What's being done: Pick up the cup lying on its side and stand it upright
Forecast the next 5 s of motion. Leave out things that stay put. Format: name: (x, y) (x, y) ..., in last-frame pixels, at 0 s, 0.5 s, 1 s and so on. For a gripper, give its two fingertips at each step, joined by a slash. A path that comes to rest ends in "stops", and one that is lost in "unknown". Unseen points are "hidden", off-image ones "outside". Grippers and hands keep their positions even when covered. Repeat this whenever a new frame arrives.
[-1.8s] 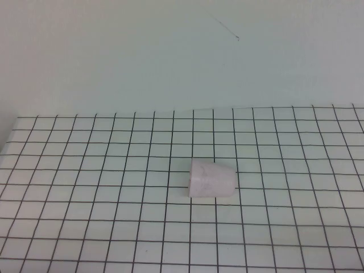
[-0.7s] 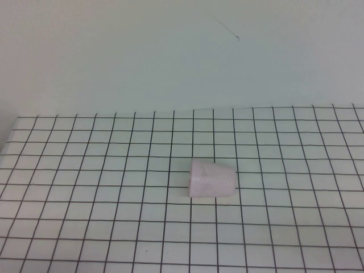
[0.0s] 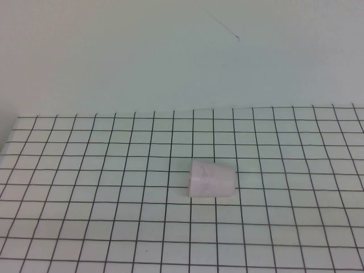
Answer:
pink cup: (212, 179) (212, 179) (212, 179) (212, 179) (212, 179) (212, 179) (212, 179) (212, 179) (214, 180) (211, 173) (214, 164)
left gripper: outside outside outside (96, 179)/(88, 207) (128, 187)/(119, 201) (157, 188)/(147, 197) (188, 166)/(178, 173) (205, 162)/(197, 172) (216, 165)/(208, 175) (214, 168)/(207, 170) (214, 173)/(209, 169)

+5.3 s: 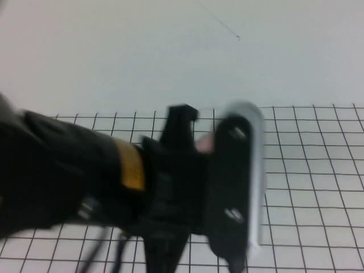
pink cup: (230, 169) (270, 175) (309, 167) (326, 172) (350, 161) (341, 155) (304, 180) (267, 199) (269, 206) stops
left gripper: (229, 188)/(226, 181) (269, 202)/(267, 194) (304, 194)/(303, 187) (319, 197)/(319, 190) (337, 184)/(340, 173) (295, 177)/(291, 120) (206, 208)/(184, 132) (145, 248)/(138, 242) (172, 271)/(163, 270) (174, 269)/(167, 266) (179, 270)/(172, 267)
right gripper: outside outside (356, 160)/(360, 148) (334, 150)/(348, 130) (347, 136)/(354, 126) (346, 135)/(353, 134) (312, 166)/(320, 170) (272, 191)/(279, 194) (274, 185)/(282, 178) (289, 131)/(307, 115) outside

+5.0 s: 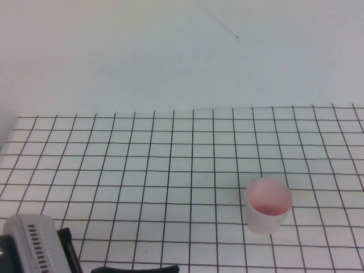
left gripper: (179, 270)/(172, 267) (179, 270)/(172, 267) (180, 271)/(173, 268) (145, 267)/(139, 262) outside outside outside outside outside outside outside

